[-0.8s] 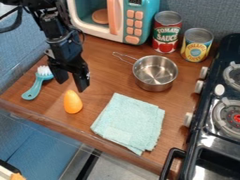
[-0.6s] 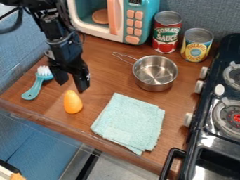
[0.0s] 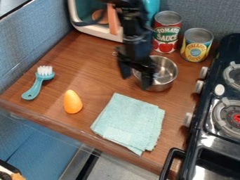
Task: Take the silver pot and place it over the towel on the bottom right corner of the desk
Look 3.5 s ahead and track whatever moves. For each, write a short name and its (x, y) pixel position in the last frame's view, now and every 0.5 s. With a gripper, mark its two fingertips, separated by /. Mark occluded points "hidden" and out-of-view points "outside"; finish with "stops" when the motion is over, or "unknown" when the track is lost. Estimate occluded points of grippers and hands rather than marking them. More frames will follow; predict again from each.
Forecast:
silver pot: (154, 73) (154, 73) (154, 73) (150, 75) (139, 79) (130, 99) (129, 112) (126, 117)
black robot gripper: (126, 77)/(145, 88) (153, 79)/(171, 92) (159, 82)/(169, 91) (159, 86)/(165, 92) (150, 93)/(154, 97) (140, 119)/(144, 123) (137, 137)/(140, 142) (124, 134)/(131, 150)

